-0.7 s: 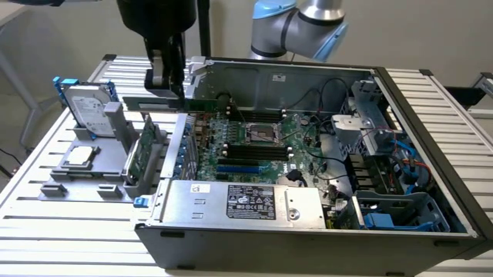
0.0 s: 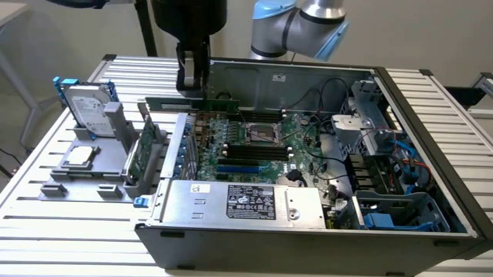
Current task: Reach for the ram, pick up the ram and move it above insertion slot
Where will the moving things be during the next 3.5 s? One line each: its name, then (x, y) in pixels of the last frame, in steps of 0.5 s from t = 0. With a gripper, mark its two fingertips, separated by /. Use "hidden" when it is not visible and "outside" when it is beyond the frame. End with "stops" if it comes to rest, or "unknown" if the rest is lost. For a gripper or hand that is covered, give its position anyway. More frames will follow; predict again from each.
green RAM module: (193, 105) (208, 106) (223, 105) (234, 103) (244, 100) (251, 95) (256, 91) (259, 88)
gripper: (207, 105)/(207, 107) (223, 106)/(223, 108) (238, 107)/(238, 108) (249, 105)/(250, 106) (257, 101)/(257, 102) (262, 96)/(263, 97) (267, 91)/(268, 93) (271, 87)/(271, 88)

